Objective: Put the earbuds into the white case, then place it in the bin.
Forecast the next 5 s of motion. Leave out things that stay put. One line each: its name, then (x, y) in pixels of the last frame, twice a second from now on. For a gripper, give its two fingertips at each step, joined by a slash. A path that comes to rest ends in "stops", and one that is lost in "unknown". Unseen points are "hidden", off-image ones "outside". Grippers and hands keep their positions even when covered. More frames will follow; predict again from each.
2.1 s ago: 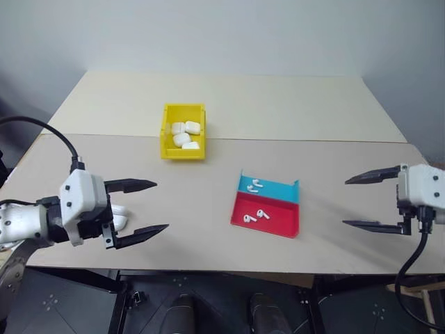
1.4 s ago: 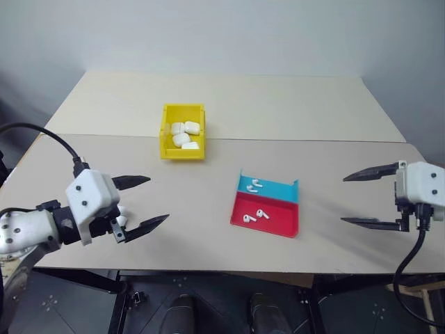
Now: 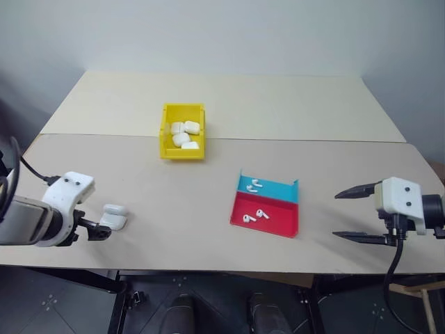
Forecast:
white earbud charging case: (115, 217) (115, 217) (115, 217) (117, 212) (132, 183) (196, 165) (194, 205) (192, 226) (192, 227) (191, 232) (192, 231)
left gripper: (83, 213)/(111, 232) (92, 216)/(121, 229) (98, 218)/(129, 225) (105, 214)/(128, 220) (120, 183)/(144, 192) (187, 158)/(211, 178) (188, 194)/(208, 220) (187, 212)/(205, 240) (188, 213)/(205, 242) (187, 219)/(202, 246) (188, 218)/(202, 245)
right gripper: (334, 197)/(332, 232) (335, 199)/(332, 234) (336, 202)/(332, 237) (338, 199)/(333, 234) (338, 190)/(332, 226) (321, 182)/(317, 216) (273, 199)/(270, 224) (250, 208)/(248, 222) (247, 211)/(245, 223) (247, 213)/(245, 223) (247, 215)/(245, 222)

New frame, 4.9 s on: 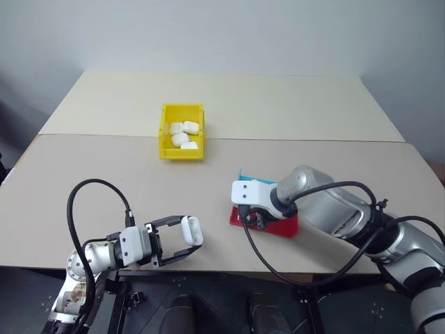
white earbud charging case: (192, 231) (193, 230) (194, 230) (210, 212) (236, 190) (245, 187) (245, 193) (246, 193) (246, 193) (213, 227) (216, 228)
white earbud: hidden hidden hidden hidden (263, 138) (268, 162) (254, 174) (252, 180) (252, 184) (218, 219) (220, 219)
left gripper: (188, 219)/(202, 246) (188, 218)/(203, 245) (189, 217)/(204, 244) (206, 200)/(221, 230) (231, 177)/(248, 212) (240, 175)/(258, 211) (241, 178)/(259, 217) (241, 178)/(261, 216) (241, 179)/(261, 217) (210, 211)/(222, 246) (212, 212)/(225, 246)
right gripper: (248, 215)/(245, 222) (247, 216)/(245, 221) (247, 216)/(245, 221) (252, 171)/(249, 179) (261, 132)/(257, 145) (262, 153)/(261, 170) (250, 165)/(249, 182) (248, 171)/(248, 187) (249, 165)/(248, 190) (275, 140)/(273, 157) (261, 164)/(259, 176)

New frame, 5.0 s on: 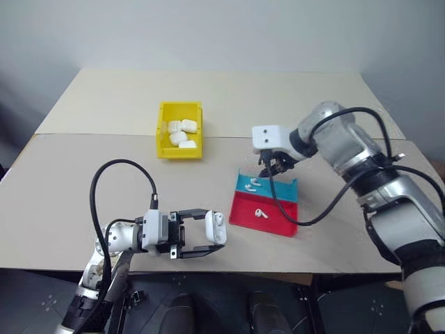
white earbud charging case: (216, 228) (218, 227) (220, 227) (221, 228) (221, 228) (221, 228) (221, 224) (227, 209) (249, 182) stops
white earbud: (220, 219) (222, 218) (224, 219) (225, 220) (225, 220) (225, 220) (224, 217) (229, 200) (252, 173) stops
white earbud: (257, 183) hidden hidden hidden hidden hidden hidden (261, 145) (282, 144) (267, 172) (261, 179)
left gripper: (212, 212)/(225, 246) (215, 212)/(228, 245) (216, 212)/(229, 245) (218, 213)/(230, 246) (218, 213)/(230, 246) (218, 213)/(230, 246) (217, 210)/(230, 242) (222, 195)/(237, 226) (243, 171)/(261, 204) stops
right gripper: (261, 164)/(259, 176) (258, 170)/(256, 180) (254, 173)/(253, 183) (251, 175)/(250, 186) (251, 177)/(250, 184) (251, 178)/(250, 184) (251, 171)/(250, 177) (262, 141)/(258, 152) (283, 137)/(276, 154) (267, 165)/(262, 182) (261, 172)/(256, 188)

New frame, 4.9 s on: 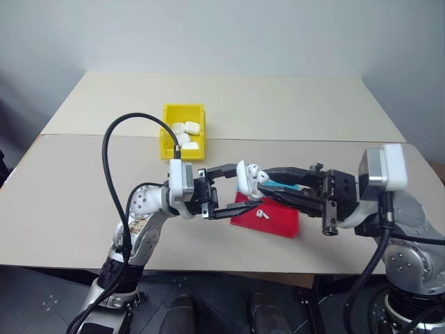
white earbud charging case: (250, 180) (250, 180) (250, 181) (253, 182) (255, 183) (257, 184) (257, 184) (254, 170) (197, 79) (170, 115) (175, 136)
white earbud: (261, 178) (258, 182) (257, 189) (259, 189) (261, 190) (262, 191) hidden hidden hidden hidden hidden
left gripper: (245, 168)/(263, 202) (245, 168)/(263, 202) (245, 169)/(263, 202) (247, 169)/(264, 202) (249, 169)/(265, 202) (250, 169)/(267, 202) (251, 171)/(264, 202) (247, 159)/(263, 187) (185, 81)/(213, 88) (162, 116)/(183, 119) (161, 109)/(192, 111)
right gripper: (262, 171)/(257, 187) (259, 175)/(253, 191) (255, 179)/(252, 199) (247, 175)/(244, 190) (238, 172)/(237, 182) (232, 173)/(231, 178) (242, 178)/(242, 183) (256, 149)/(256, 152) (272, 136)/(272, 139) (270, 148)/(270, 150) (269, 157)/(269, 160)

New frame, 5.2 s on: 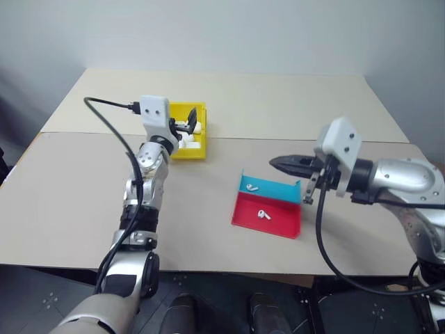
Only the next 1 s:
left gripper: (160, 106)/(195, 107) (157, 124)/(186, 146) (130, 164)/(151, 196)
right gripper: (269, 161)/(269, 164) (300, 174)/(300, 177) (348, 183)/(348, 186)

